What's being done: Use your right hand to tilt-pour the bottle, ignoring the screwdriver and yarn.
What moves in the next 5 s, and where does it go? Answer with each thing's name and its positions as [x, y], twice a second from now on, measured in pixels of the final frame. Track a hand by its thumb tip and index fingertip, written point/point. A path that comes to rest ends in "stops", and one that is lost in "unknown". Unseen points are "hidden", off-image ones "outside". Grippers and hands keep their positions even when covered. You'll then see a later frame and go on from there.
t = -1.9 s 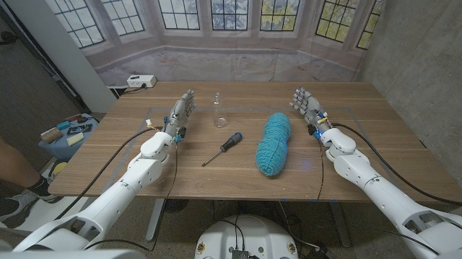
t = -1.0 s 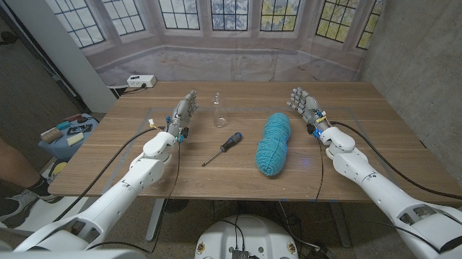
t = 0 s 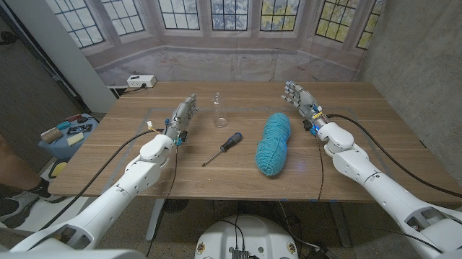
right robot hand: [282, 96]/[289, 82] [273, 94]/[279, 80] [265, 92]/[269, 78] [257, 90]/[260, 76] [249, 91]/[251, 77] [243, 92]/[243, 78] [236, 94]/[237, 81] [231, 96]/[231, 83] [228, 97]/[227, 84] [225, 98]/[223, 86] [220, 100]/[218, 89]

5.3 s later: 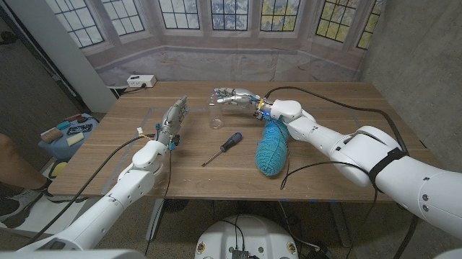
right robot hand: [217, 101]/[215, 90] [214, 101]/[213, 91] [213, 100]/[211, 90] [211, 99]/[209, 89] [210, 99]/[210, 90] [209, 99]/[210, 90] [209, 100]/[210, 90] [210, 102]/[210, 91] [209, 103]/[209, 92] stops

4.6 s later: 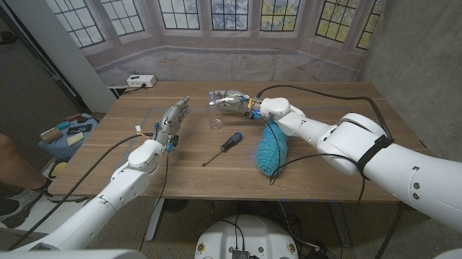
right robot hand: [209, 104]/[209, 94] [209, 106]/[210, 95] [208, 107]/[210, 96] [208, 108]/[209, 98] [208, 110]/[208, 99] [206, 112]/[206, 102] [206, 113]/[206, 103] [206, 113]/[205, 103] [207, 112]/[205, 104] [207, 111]/[205, 103] [208, 109]/[206, 99]

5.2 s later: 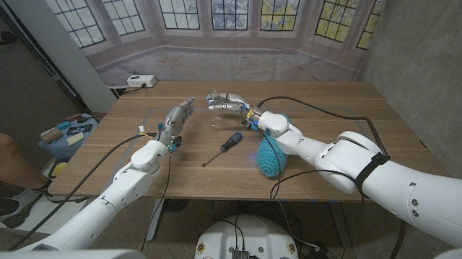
clear plastic bottle: [214, 109] [215, 107] [216, 104] [219, 101] [225, 98] [233, 97] [237, 96] [239, 94] [240, 93] [239, 92] [236, 90]
right robot hand: [209, 108]/[206, 97] [209, 106]/[206, 94] [210, 104]/[206, 91] [214, 102]/[209, 88] [220, 99]/[217, 86] [227, 97]/[224, 84] [231, 96]/[228, 83] [233, 95]/[230, 82] [233, 95]/[230, 80] [232, 94]/[229, 79] [229, 95]/[226, 78]

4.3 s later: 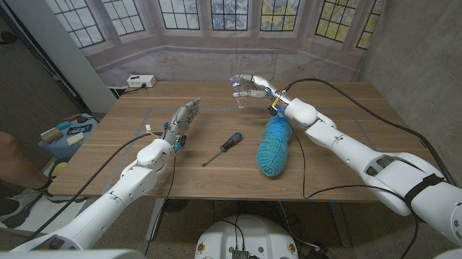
clear plastic bottle: [240, 92] [237, 91] [235, 90] [233, 89] [231, 89] [228, 89] [227, 89] [226, 90] [226, 92] [226, 95] [225, 99]
right robot hand: [233, 94]/[230, 79] [230, 95]/[227, 78] [227, 95]/[224, 77] [225, 95]/[221, 76] [224, 97]/[220, 77] [223, 98]/[218, 78] [222, 100]/[217, 79] [222, 101]/[216, 81] [223, 103]/[215, 82] [223, 105]/[214, 85] [223, 107]/[212, 90]

